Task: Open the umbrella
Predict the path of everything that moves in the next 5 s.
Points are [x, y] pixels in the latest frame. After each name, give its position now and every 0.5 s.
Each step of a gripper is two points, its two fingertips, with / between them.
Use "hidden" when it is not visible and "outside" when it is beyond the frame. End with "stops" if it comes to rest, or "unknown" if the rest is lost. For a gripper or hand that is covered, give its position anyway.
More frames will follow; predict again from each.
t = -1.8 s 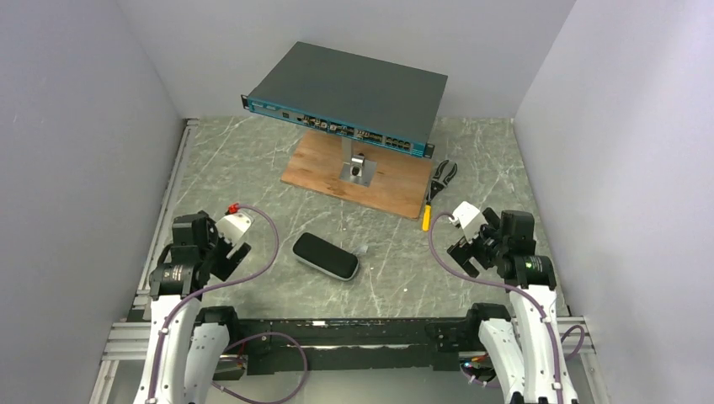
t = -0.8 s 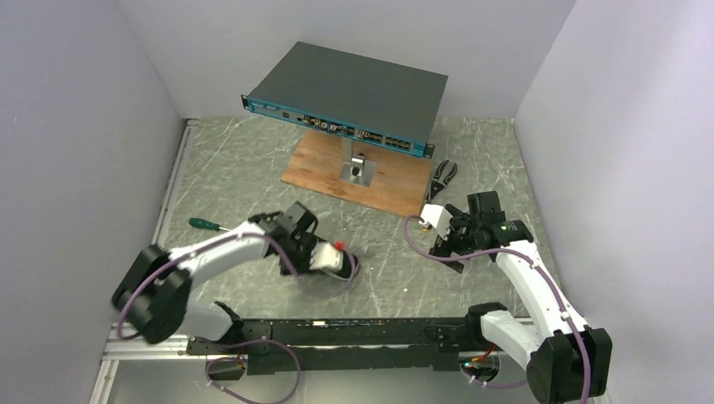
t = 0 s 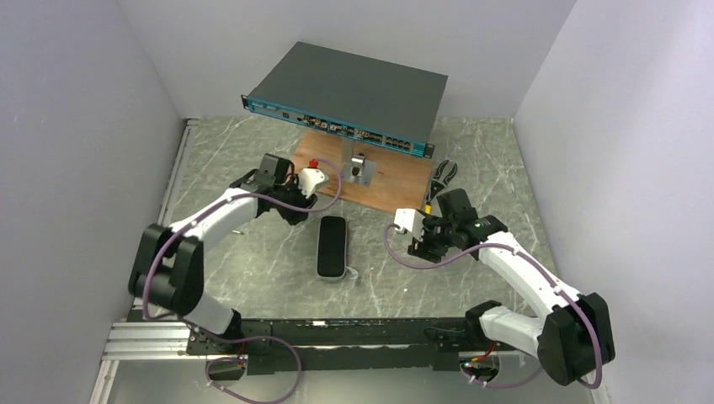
black zippered case with grey lining: [331, 247] [336, 247] [338, 248] [343, 247] [365, 243] [373, 241] [376, 241] [376, 241] [376, 241] [374, 245] [373, 248]
robot's left gripper: [299, 208]/[307, 218] [344, 207]/[351, 223] [281, 216]/[293, 238] [279, 247]/[286, 268] [300, 242]/[304, 253] [324, 234]/[329, 240] [339, 244]/[344, 252] [342, 243]/[346, 249] [344, 244]/[344, 244] [336, 242]/[336, 242] [337, 240]/[337, 240]
robot's right gripper: [418, 254]/[422, 234] [419, 257]/[423, 233] [375, 260]/[376, 229] [356, 262]/[355, 235] [382, 260]/[386, 239] [387, 259]/[394, 240] [388, 260]/[395, 240] [387, 260]/[395, 241] [389, 260]/[397, 241] [391, 262]/[395, 242] [393, 260]/[390, 239]

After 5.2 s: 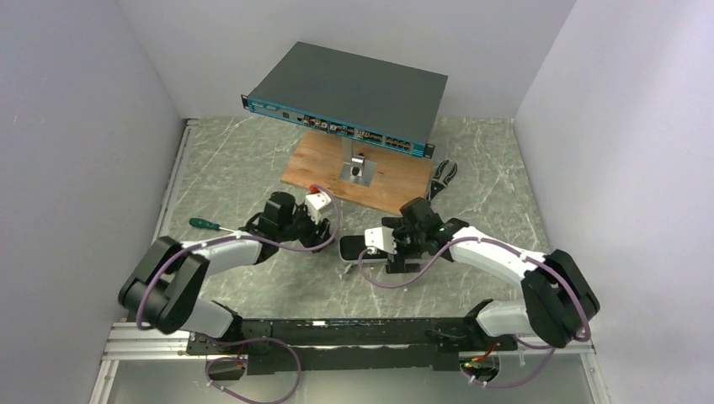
black zippered case with grey lining: [371, 249] [371, 249] [372, 250] [373, 251] [374, 251] [373, 251] [373, 251] [371, 250] [369, 249] [365, 249] [356, 247]
robot's left gripper: [325, 227]/[335, 239] [330, 212]/[338, 233] [343, 219]/[346, 230] [347, 253]/[348, 262] [343, 259]/[347, 273] [351, 280]/[355, 295] [361, 279]/[364, 284] [357, 278]/[357, 278] [351, 253]/[351, 253] [342, 240]/[342, 240] [325, 218]/[333, 231]
robot's right gripper: [398, 264]/[396, 233] [397, 241]/[406, 228] [393, 274]/[393, 274] [393, 266]/[393, 266] [384, 252]/[398, 246] [374, 265]/[388, 264] [374, 265]/[384, 265] [374, 264]/[384, 264] [373, 264]/[381, 262] [371, 264]/[378, 262] [366, 260]/[372, 257]

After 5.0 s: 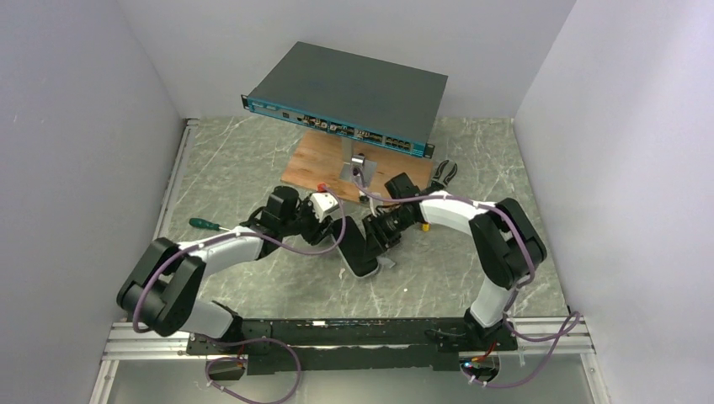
black zippered case with grey lining: [355, 247] [346, 237] [346, 237] [346, 237] [354, 240] [383, 255] [392, 261] [393, 261] [395, 260] [394, 262] [389, 266]
robot's left gripper: [324, 217]/[333, 230] [299, 213]/[312, 224] [280, 220]/[296, 227] [270, 219]/[296, 228] [275, 223]/[298, 234] [314, 237]/[325, 260] [343, 264]/[349, 283] [360, 261]/[366, 273] [362, 263]/[364, 267] [357, 265]/[357, 265] [355, 257]/[355, 257]
robot's right gripper: [365, 258]/[371, 254] [366, 240]/[379, 220] [344, 241]/[362, 219] [332, 252]/[350, 230] [353, 249]/[359, 234] [402, 286]/[398, 256] [399, 283]/[400, 250] [403, 276]/[406, 248] [402, 270]/[404, 250] [401, 269]/[403, 251] [400, 272]/[396, 256]

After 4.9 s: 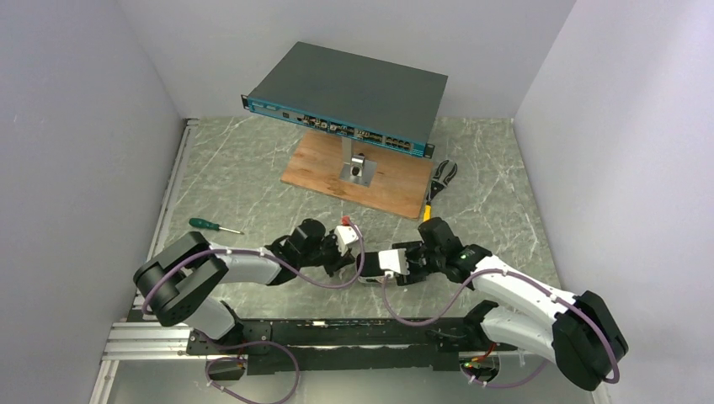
black zippered case with grey lining: [389, 266] [388, 268] [383, 271] [381, 272] [377, 268] [369, 246] [353, 244] [355, 240] [358, 236] stops
beige folding umbrella: hidden hidden hidden hidden hidden [368, 250] [352, 247] [355, 245] stops
robot's left gripper: [354, 259]/[354, 259] [359, 260]/[359, 260] [364, 262]/[364, 262] [375, 257]/[375, 257] [337, 195]/[350, 221] [291, 192]/[316, 212] [290, 213]/[310, 238] [329, 246]/[328, 268] [347, 243]/[343, 260] [358, 235]/[351, 257] [355, 243]/[355, 244]
robot's right gripper: [399, 272]/[397, 255] [400, 271]/[394, 257] [391, 277]/[383, 265] [392, 274]/[384, 263] [389, 273]/[384, 260] [373, 252]/[379, 240] [354, 249]/[370, 232] [366, 237]/[378, 225] [377, 226]/[384, 220] stops

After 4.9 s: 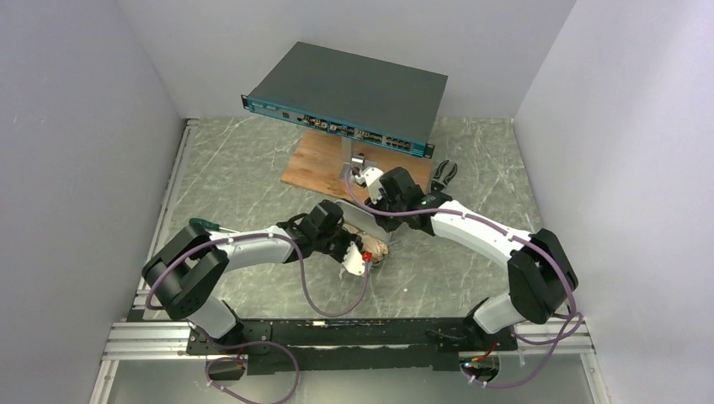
black zippered case with grey lining: [361, 233] [363, 232] [358, 231] [351, 230] [315, 217] [243, 176] [243, 176] hidden hidden [243, 176] [243, 176]
beige folding umbrella: [358, 243] [329, 222] [355, 261] [384, 246] [346, 231] [291, 213] [315, 207] [326, 232] [337, 231] [356, 216] [353, 224]
robot's left gripper: [357, 242]/[356, 244] [329, 224]/[328, 226] [349, 269]/[348, 273] [401, 242]/[403, 245] [342, 219]/[345, 221] [296, 199]/[299, 201] [312, 199]/[313, 203] [323, 229]/[323, 234] [328, 230]/[327, 240] [283, 221]/[292, 261] [301, 216]/[305, 247]
robot's right gripper: [378, 222]/[381, 219] [370, 229]/[381, 218] [370, 203]/[395, 182] [413, 165]/[449, 151] [416, 163]/[452, 147] [395, 190]/[423, 167] [380, 222]/[394, 191] [349, 244]/[353, 203] [337, 242]/[337, 231] [369, 225]/[371, 213] [366, 233]/[366, 221]

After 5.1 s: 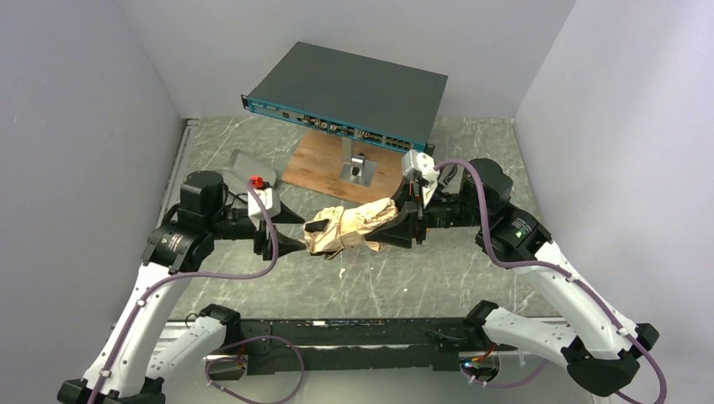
beige folding umbrella: [353, 225] [358, 210] [359, 210] [356, 211] [346, 212] [335, 213] [331, 212] [327, 213] stops
robot's left gripper: [303, 222]/[306, 244] [273, 226]/[273, 226] [265, 196]/[280, 231] [314, 205]/[317, 229] [270, 225]/[271, 230] [251, 206]/[259, 231] [288, 198]/[292, 239] [343, 199]/[341, 223] [368, 213]/[366, 227] [361, 221]/[359, 235] [361, 228]/[361, 228]
robot's right gripper: [366, 232]/[366, 221] [385, 217]/[388, 207] [383, 217]/[387, 209] [379, 217]/[383, 210] [387, 216]/[391, 208] [392, 217]/[397, 209] [386, 212]/[390, 205] [378, 217]/[381, 209] [375, 221]/[378, 213] stops

